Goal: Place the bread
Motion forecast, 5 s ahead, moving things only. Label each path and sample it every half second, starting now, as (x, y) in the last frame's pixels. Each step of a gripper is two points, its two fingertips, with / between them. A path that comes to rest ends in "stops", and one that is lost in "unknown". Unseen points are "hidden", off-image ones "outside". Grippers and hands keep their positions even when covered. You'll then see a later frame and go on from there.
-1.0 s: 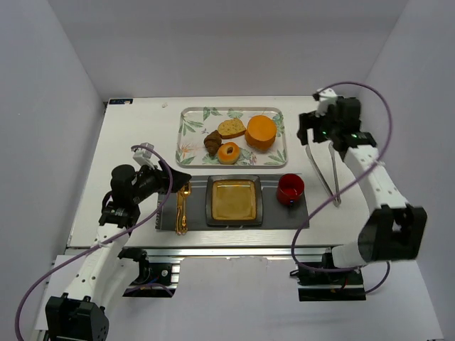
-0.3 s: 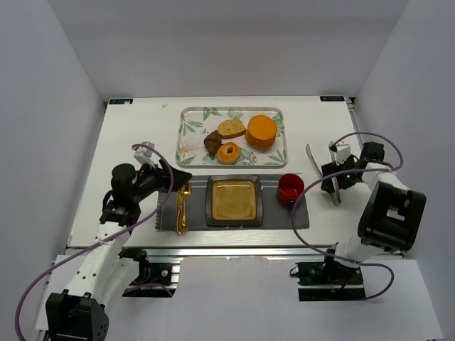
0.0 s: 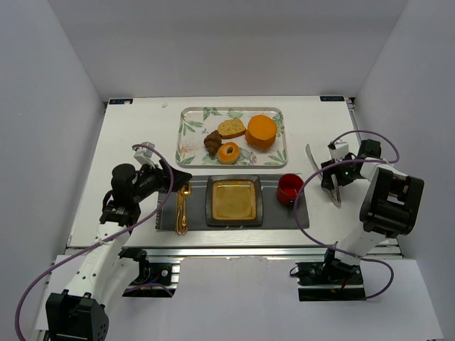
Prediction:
metal tongs: (326, 173) (325, 168) (306, 131) (264, 138) (249, 152) (251, 157) (253, 158) (256, 161) (266, 202) (267, 198) (303, 159)
orange bagel: (228, 153) (228, 153) (228, 153) (228, 153) (228, 153) (228, 153) (228, 152) (229, 152) (237, 195) stops
robot's right gripper: (322, 185)/(338, 178) (328, 180)/(331, 179) (310, 143)/(315, 140) (268, 147)/(273, 141) (258, 158)/(261, 150) (258, 164)/(260, 154) (260, 164)/(261, 159) (264, 162)/(265, 157) (277, 207)/(278, 202) (277, 208)/(278, 196) (299, 167)/(303, 164)

